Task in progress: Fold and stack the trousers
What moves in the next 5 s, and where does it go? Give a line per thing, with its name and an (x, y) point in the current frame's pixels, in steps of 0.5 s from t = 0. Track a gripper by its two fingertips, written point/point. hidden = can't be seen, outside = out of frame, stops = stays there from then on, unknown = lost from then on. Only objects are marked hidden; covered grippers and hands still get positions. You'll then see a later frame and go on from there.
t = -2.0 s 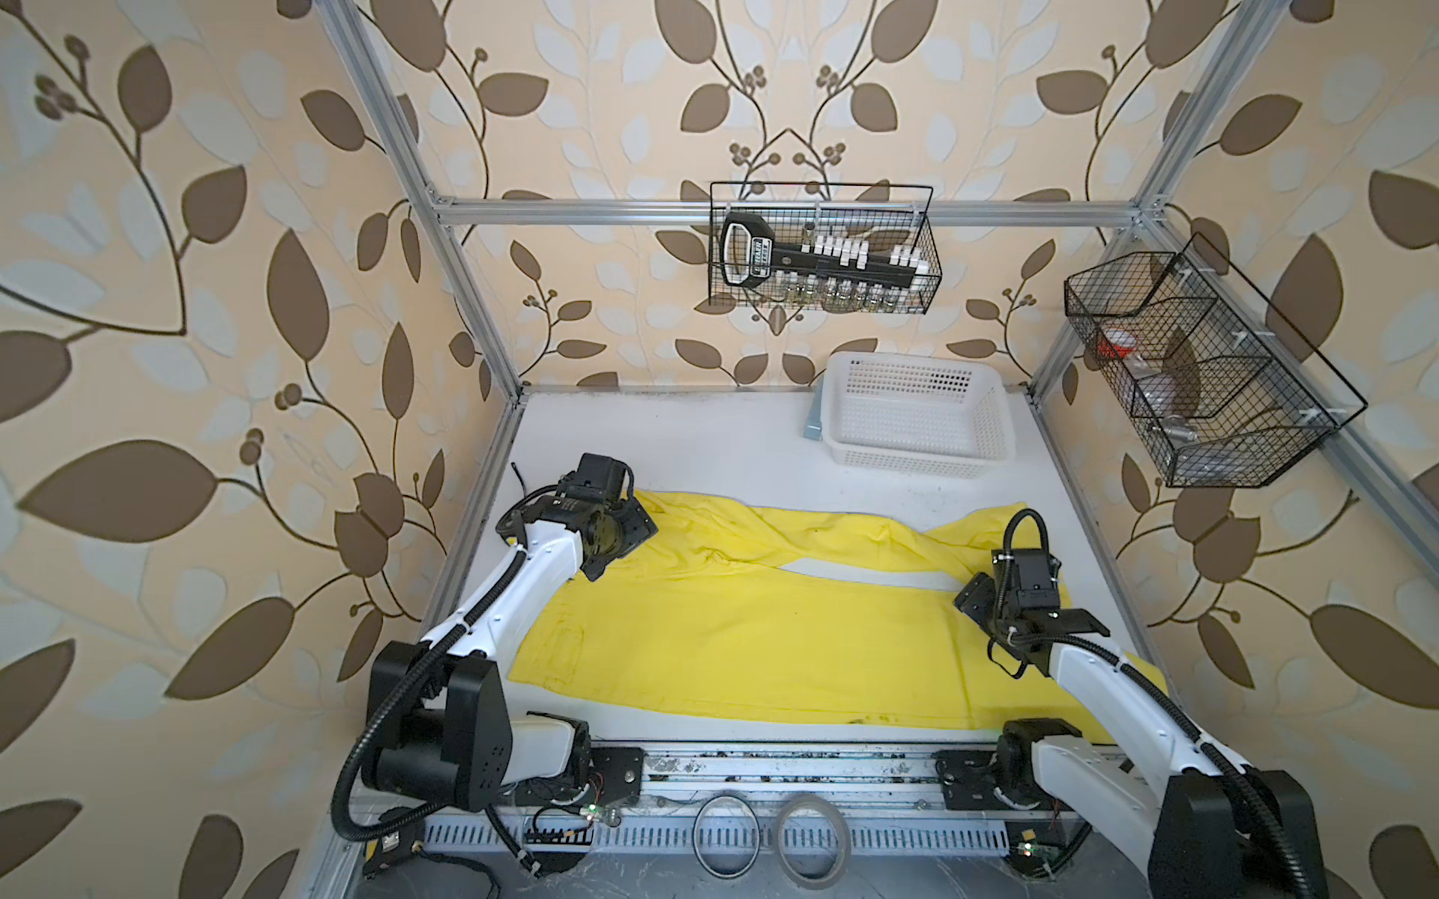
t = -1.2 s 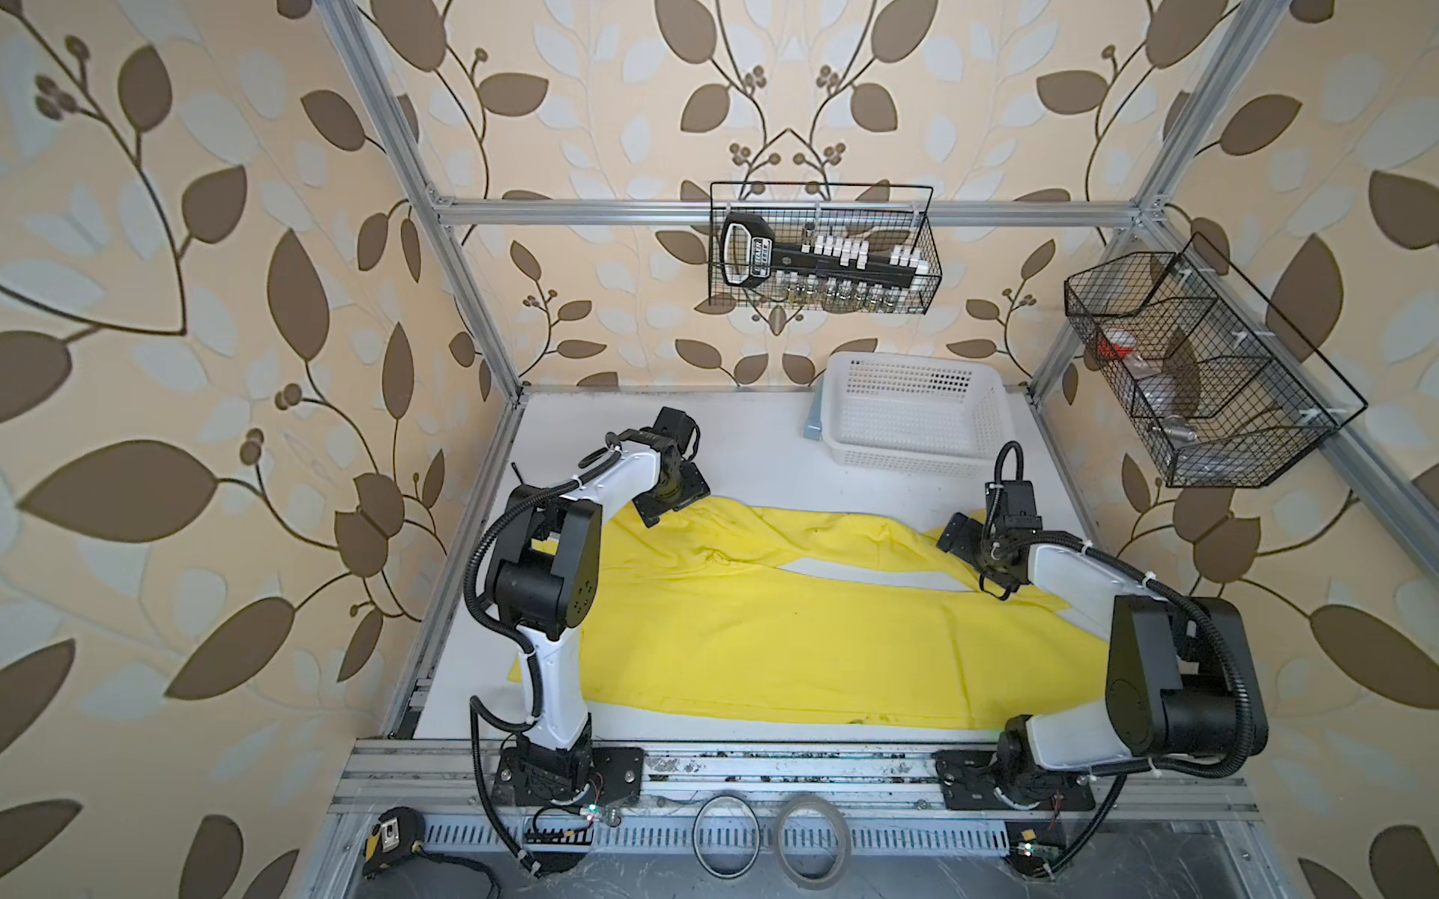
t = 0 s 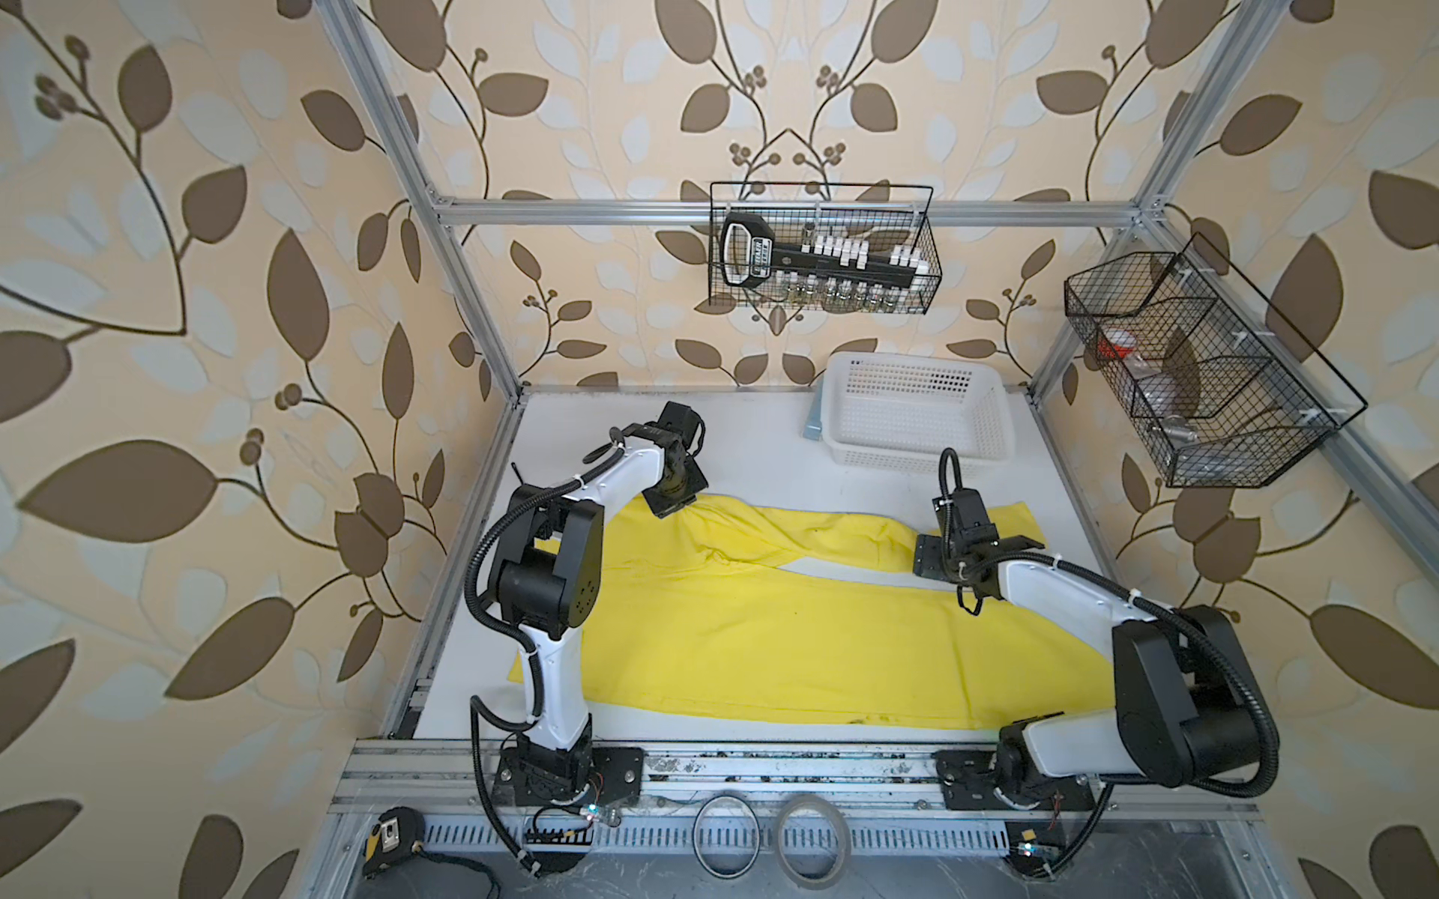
robot's left gripper: (685, 501)/(685, 501) (684, 493)/(684, 493) (671, 485)/(671, 484) (662, 489)/(662, 489) stops
robot's right gripper: (922, 557)/(966, 565) (953, 547)/(953, 547) (976, 524)/(977, 524) (961, 539)/(961, 539) (925, 504)/(954, 502) (943, 552)/(982, 561) (956, 576)/(978, 584) (970, 510)/(971, 510) (1011, 548)/(1012, 548) (993, 502)/(1000, 503) (984, 494)/(1024, 507)

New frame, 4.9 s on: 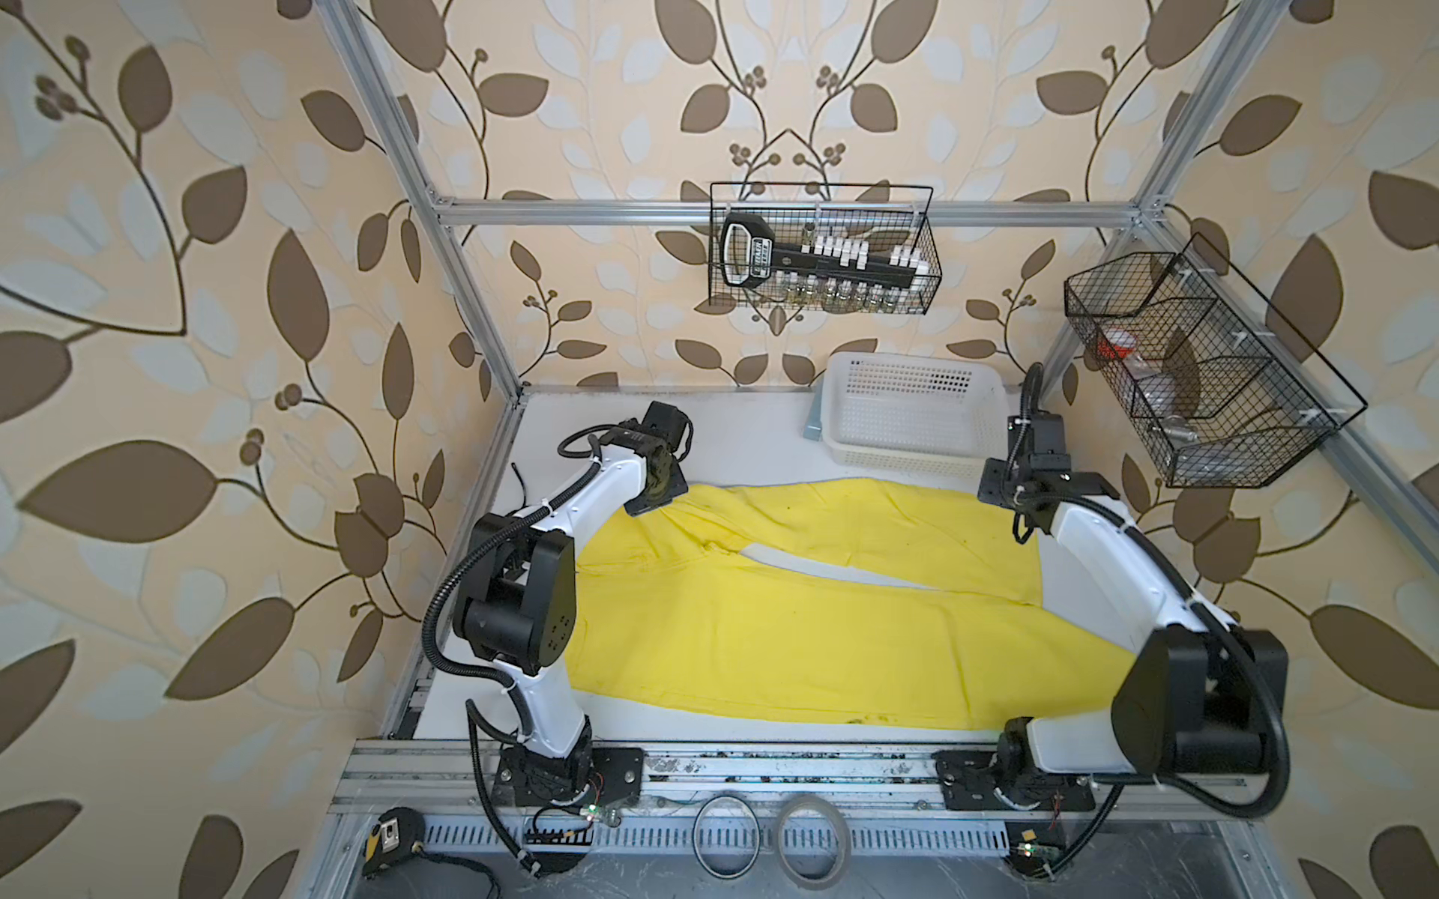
robot's left gripper: (654, 496)/(654, 496) (654, 495)/(654, 495) (655, 495)/(655, 495) (654, 496)/(654, 496) (653, 493)/(653, 493) (659, 492)/(659, 492) (675, 500)/(676, 500) (680, 493)/(685, 491) (663, 478)/(693, 466) (727, 551)/(741, 548) (746, 565)/(755, 564)
robot's right gripper: (990, 482)/(1024, 490) (992, 562)/(1029, 583) (990, 562)/(1009, 572) (1010, 549)/(1010, 549) (1038, 543)/(1039, 543) (1065, 545)/(1065, 545) (1056, 518)/(1056, 519) (1051, 517)/(1052, 517) (1033, 524)/(1034, 525) (1034, 547)/(1034, 547) (1081, 557)/(1082, 557)

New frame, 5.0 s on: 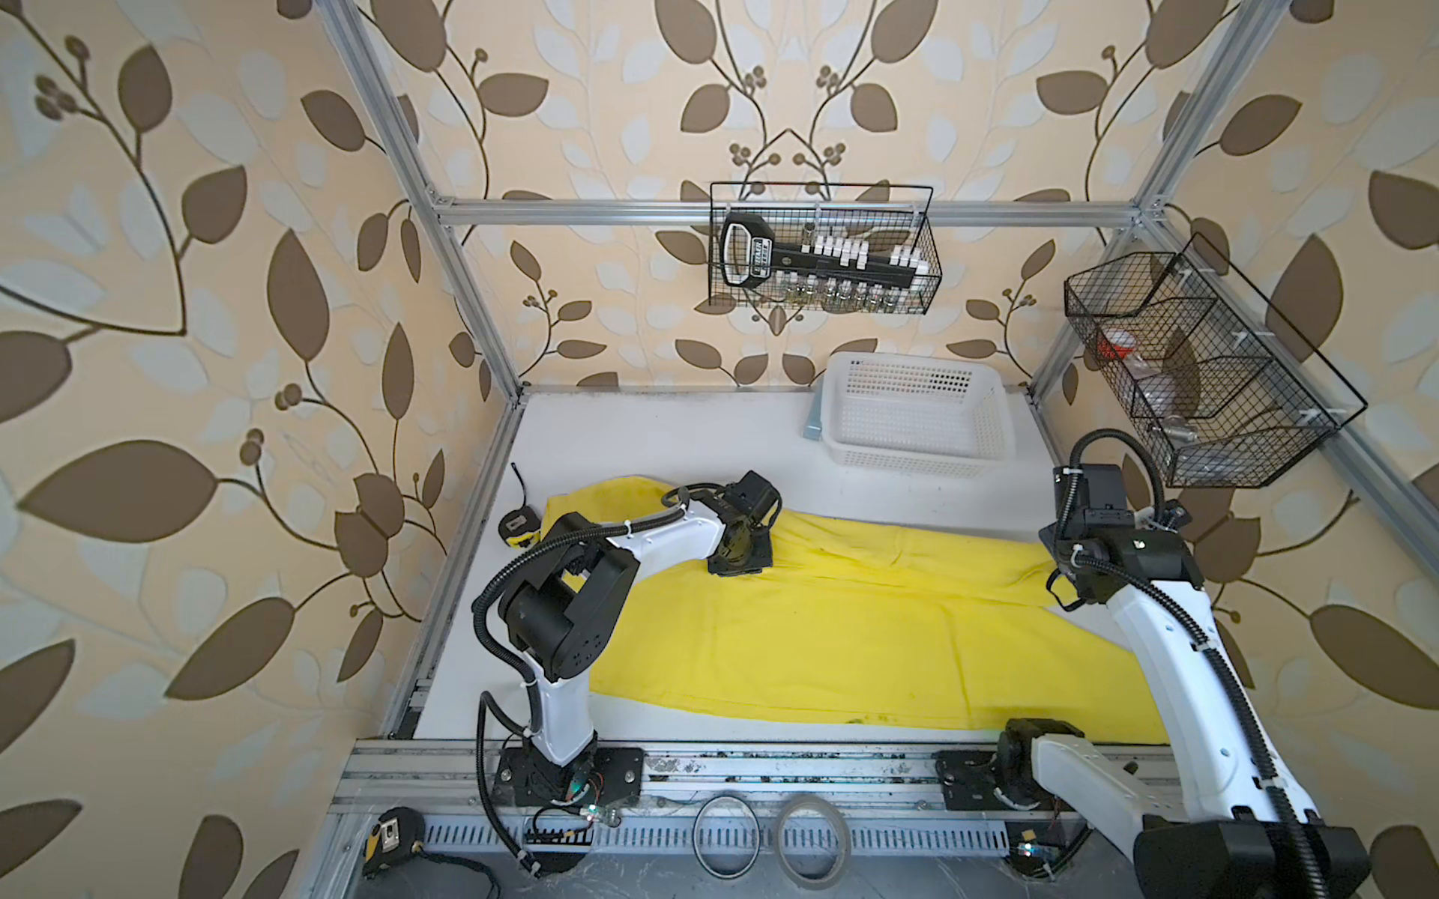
robot's right gripper: (1082, 556)/(1083, 556) (1077, 545)/(1079, 547) (1038, 518)/(1049, 530) (980, 534)/(1007, 557) (1022, 569)/(1048, 595) (1009, 538)/(1036, 560) (1015, 555)/(1038, 569) (1032, 560)/(1032, 560) (1029, 515)/(1029, 515) (1031, 491)/(1031, 491) (1026, 478)/(1037, 485)

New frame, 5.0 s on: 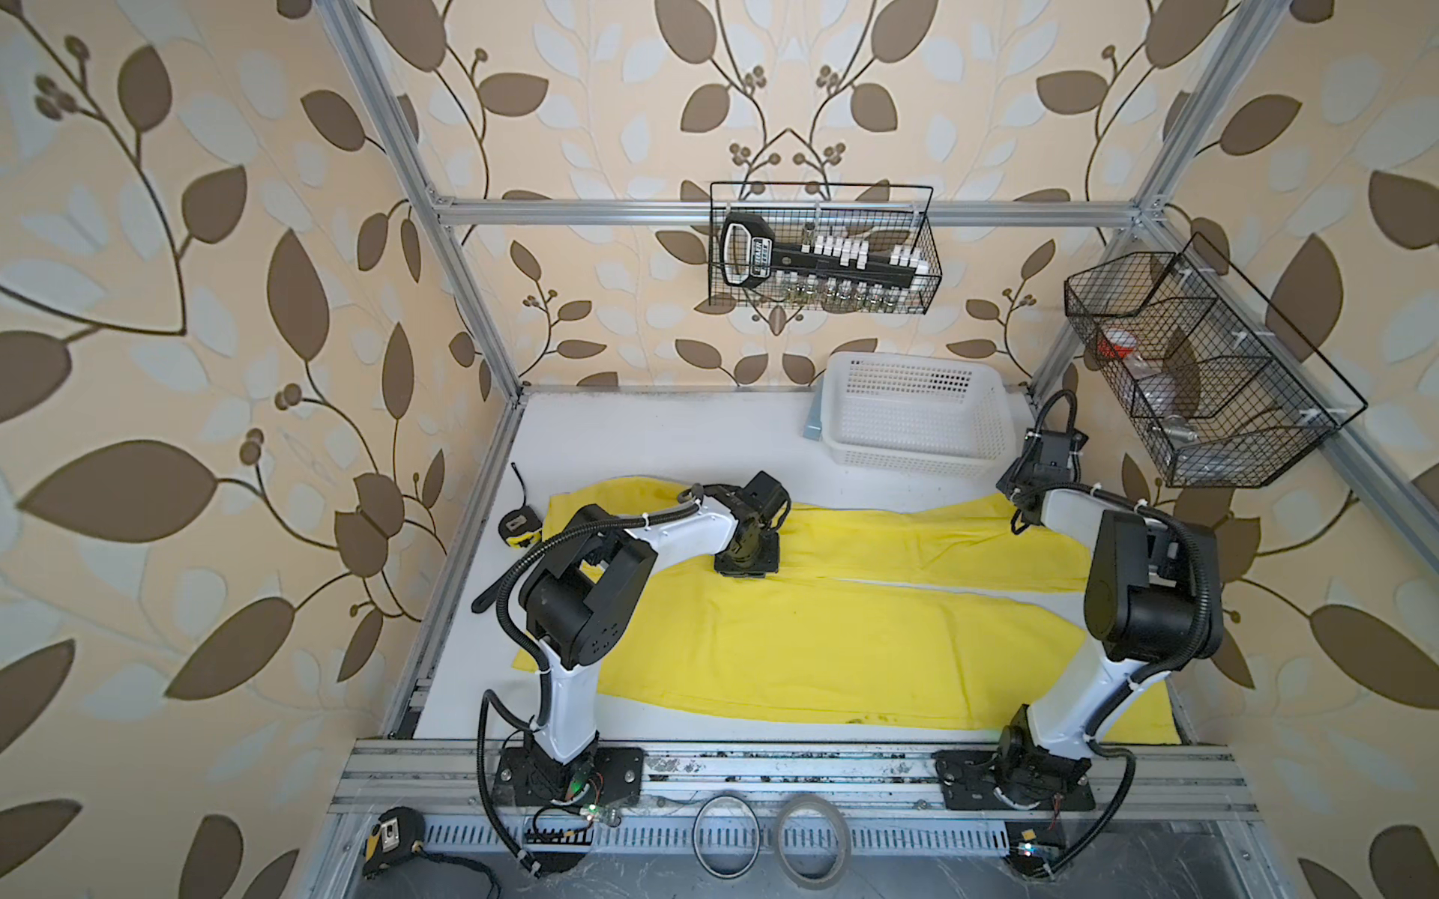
robot's left gripper: (755, 569)/(760, 569) (754, 566)/(759, 566) (772, 534)/(777, 534) (758, 553)/(762, 553) (755, 553)/(759, 553) (723, 518)/(747, 518) (643, 515)/(678, 505) (634, 538)/(668, 526) (629, 536)/(666, 524) (609, 506)/(643, 481) (608, 501)/(630, 475)
robot's right gripper: (1027, 481)/(1037, 487) (1016, 494)/(1032, 504) (1010, 525)/(1016, 528) (1023, 513)/(1034, 518) (1027, 481)/(1048, 488) (1006, 486)/(1035, 497) (956, 530)/(984, 543) (945, 539)/(972, 553) (957, 549)/(983, 565) (974, 573)/(1002, 593) (984, 533)/(1011, 555)

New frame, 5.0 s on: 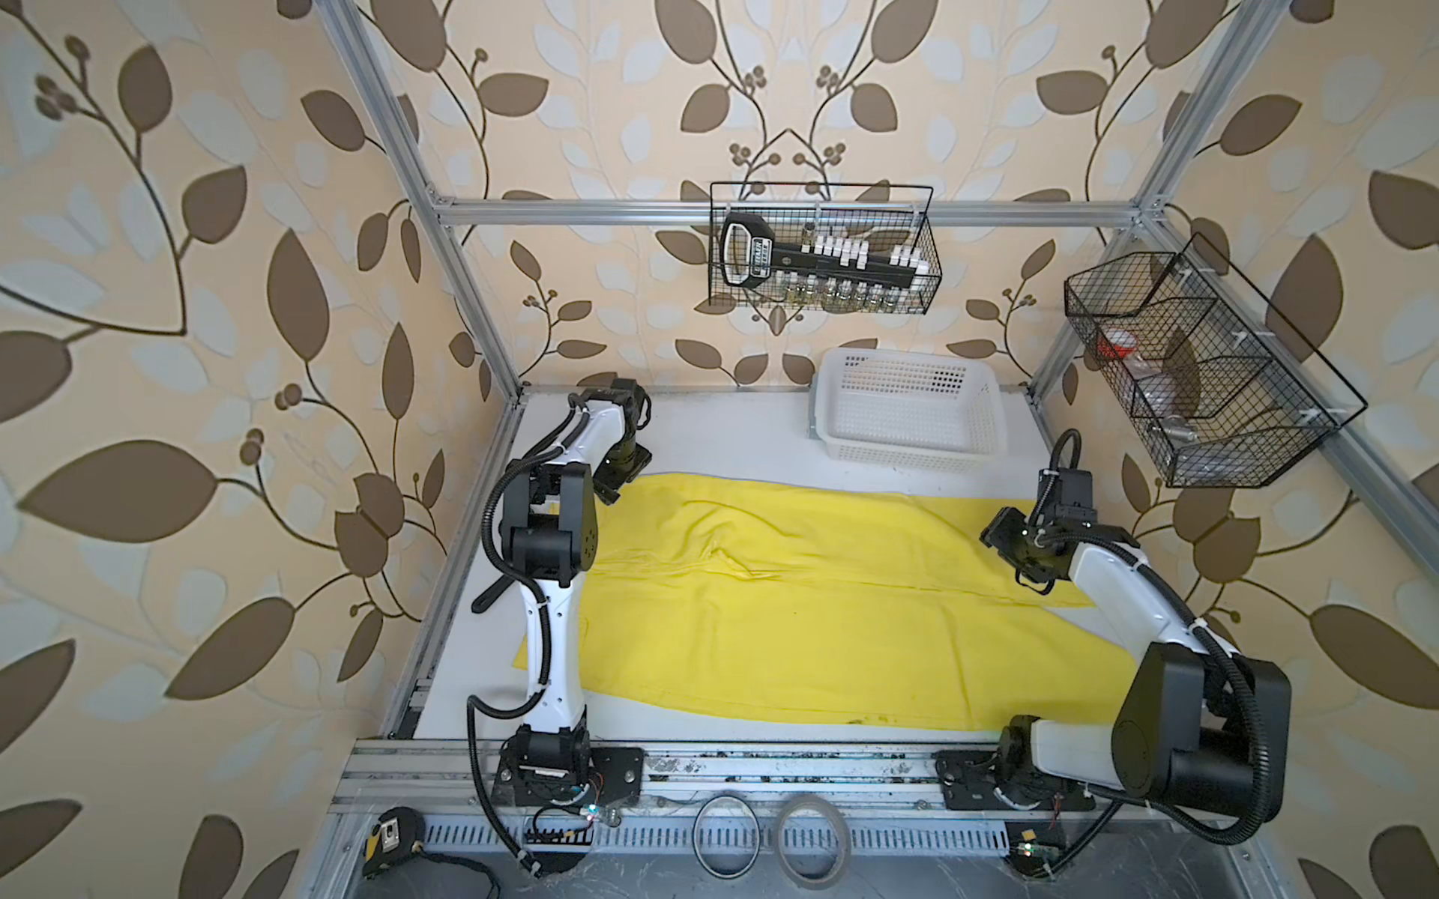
robot's left gripper: (608, 501)/(630, 475) (595, 502)/(613, 481) (604, 494)/(605, 493) (605, 503)/(606, 502) (606, 524)/(607, 523) (602, 527)/(602, 526) (592, 533)/(593, 532) (593, 546)/(593, 545) (594, 545)/(595, 544) (595, 545)/(595, 545) (585, 533)/(586, 533)
robot's right gripper: (984, 533)/(1011, 555) (989, 522)/(1018, 547) (990, 515)/(1019, 541) (1011, 500)/(1033, 522) (1013, 490)/(1035, 512) (1012, 489)/(1033, 508) (1018, 497)/(1031, 506) (1021, 502)/(1032, 510) (1022, 510)/(1031, 516) (1023, 509)/(1023, 509) (1039, 495)/(1039, 496)

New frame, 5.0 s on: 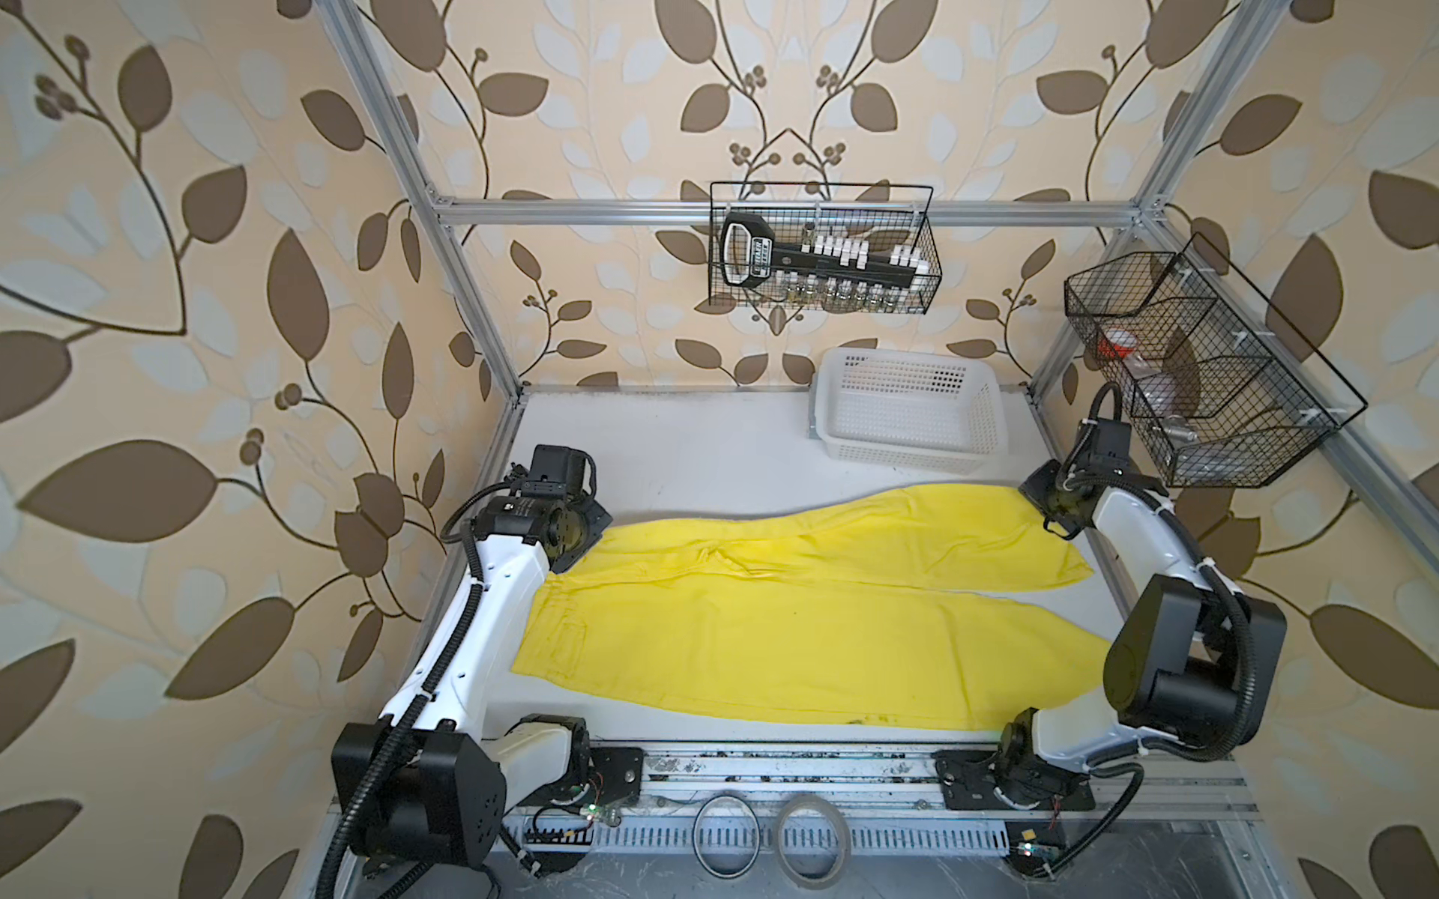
yellow trousers: (841, 616) (836, 632) (836, 640) (840, 643) (829, 608) (824, 575) (820, 575) (818, 580) (818, 587) stops
robot's left gripper: (583, 533)/(584, 532) (561, 537)/(562, 536) (588, 583)/(588, 582) (610, 628)/(611, 627) (620, 613)/(620, 613) (619, 557)/(620, 557) (590, 535)/(591, 534) (565, 561)/(565, 561) (563, 594)/(564, 594) stops
robot's right gripper: (1038, 498)/(1039, 498) (1089, 550)/(1089, 550) (1084, 610)/(1084, 611) (1027, 676)/(1027, 676) (1013, 621)/(1013, 622) (1006, 582)/(1006, 583) (1053, 554)/(1053, 554) (1090, 569)/(1090, 569) (1086, 617)/(1086, 618) (1094, 624)/(1094, 625) (1098, 620)/(1098, 621)

